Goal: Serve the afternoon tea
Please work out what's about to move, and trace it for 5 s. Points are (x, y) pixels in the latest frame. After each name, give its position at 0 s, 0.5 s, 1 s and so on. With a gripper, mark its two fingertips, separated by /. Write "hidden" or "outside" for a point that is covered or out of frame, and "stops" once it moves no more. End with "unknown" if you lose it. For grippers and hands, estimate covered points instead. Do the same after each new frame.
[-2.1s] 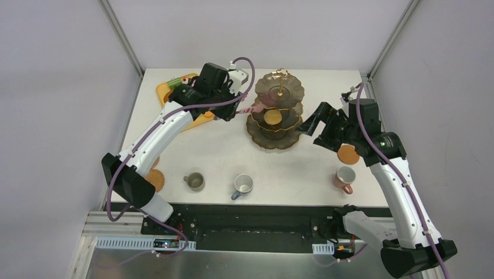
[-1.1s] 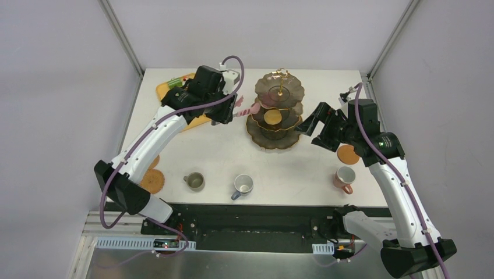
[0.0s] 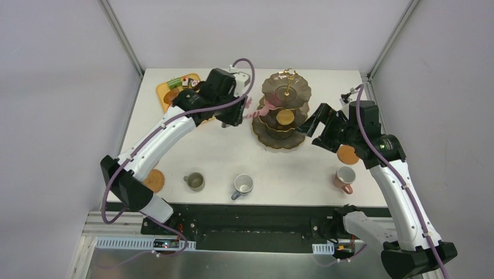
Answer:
pink-tipped tongs: (247, 115) (189, 104) (170, 108) (172, 104) (173, 107) (172, 108) (172, 108) (191, 112) (243, 125) (255, 123) (257, 121)
red iced donut: hidden hidden (174, 110) (174, 110) (174, 110) (174, 110) (174, 110) (197, 108) (255, 115) (264, 113) (266, 112)
robot's left gripper: (233, 117)/(240, 120) (171, 111)/(179, 111) (161, 117)/(169, 116) (164, 109)/(171, 108) (166, 111)/(172, 110) (167, 113)/(172, 112) (166, 113)/(171, 112) (191, 113)/(196, 113) (235, 132)/(240, 133) (246, 128)/(251, 129) (248, 127)/(253, 128)

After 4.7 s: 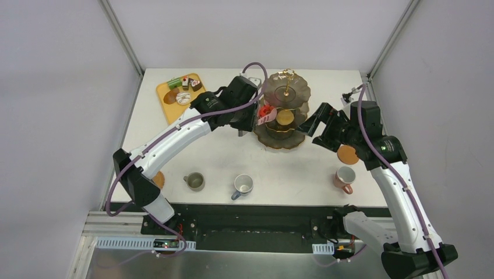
robot's left gripper: (248, 126)/(253, 127) (246, 126)/(253, 128) (244, 122)/(252, 125) (245, 120)/(254, 123) (240, 116)/(247, 118) (244, 120)/(251, 123) (246, 117)/(252, 119) (247, 120)/(251, 122) (246, 119)/(255, 122) (241, 121)/(246, 123) (247, 129)/(251, 131)

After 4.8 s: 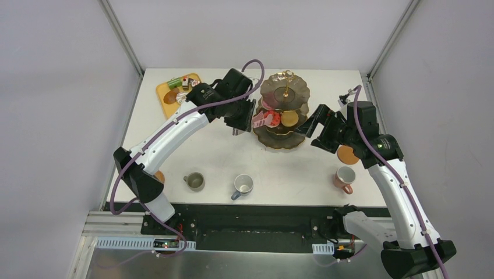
pink-tipped tongs: (252, 122) (250, 120) (248, 119) (251, 123) (258, 131) (259, 129) (257, 124) (256, 119) (243, 113) (191, 92) (181, 96)
pink round cake: (269, 104) (268, 104) (268, 105) (269, 107) (271, 112) (274, 114) (277, 117) (281, 120) stops
tan round pastry: (289, 118) (290, 118) (291, 117) (294, 115) (300, 111) hidden hidden hidden hidden hidden hidden
red iced donut: (272, 119) (272, 119) (272, 119) (278, 120) (288, 120) (293, 120) (296, 119) stops
robot's left gripper: (245, 128)/(249, 130) (245, 127)/(249, 128) (239, 121)/(243, 122) (245, 128)/(249, 129) (256, 137)/(260, 138) (237, 120)/(241, 121) (243, 106)/(247, 106) (249, 122)/(253, 123) (242, 118)/(246, 119) (185, 99)/(189, 99) (176, 102)/(181, 101)

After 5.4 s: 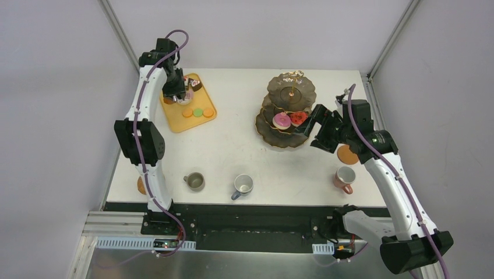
pink-tipped tongs: (181, 96) (182, 98) (183, 98) (181, 98) (187, 97) (226, 98) (258, 109) (265, 106) (263, 106) (257, 106) (214, 97)
white striped donut: (183, 98) (183, 98) (183, 98) (182, 98) (189, 97) (233, 92) (266, 104) (273, 103) stops
robot's left gripper: (176, 100)/(182, 99) (176, 102)/(183, 101) (176, 101)/(183, 100) (175, 101)/(181, 100) (175, 100)/(179, 99) (219, 106)/(224, 106) (251, 113)/(255, 114) (260, 110)/(264, 111) (258, 110)/(266, 112) (249, 109)/(257, 112) (209, 102)/(219, 104)
robot's right gripper: (294, 132)/(312, 141) (294, 132)/(311, 142) (294, 132)/(311, 141) (294, 132)/(311, 141) (294, 131)/(312, 140) (297, 129)/(315, 138) stops

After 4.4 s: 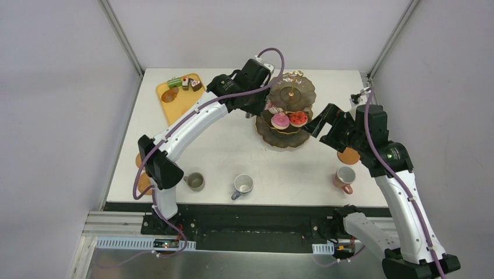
pink-tipped tongs: (262, 107) (219, 98) (176, 89) (179, 91) (182, 87) stops
robot's left gripper: (252, 108)/(260, 111) (219, 104)/(228, 106) (165, 97)/(173, 97) (175, 101)/(182, 101) (179, 94)/(184, 95) stops

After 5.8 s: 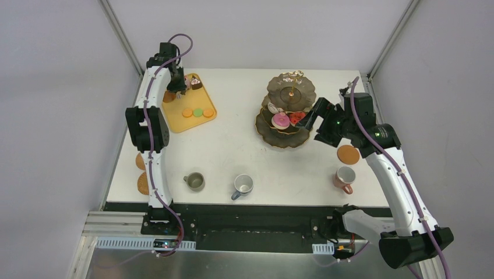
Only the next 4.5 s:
pink-tipped tongs: (182, 86) (182, 87) (181, 87) (183, 89) (184, 91) (184, 91) (184, 90) (183, 88) (188, 86) (195, 88)
robot's left gripper: (180, 94)/(183, 93) (179, 94)/(185, 93) (181, 97)/(184, 96) (183, 94)/(186, 93) (182, 101)/(187, 100) (182, 97)/(189, 96) (182, 99)/(188, 98) (180, 97)/(185, 97) (187, 93)/(192, 93) (190, 94)/(196, 94)

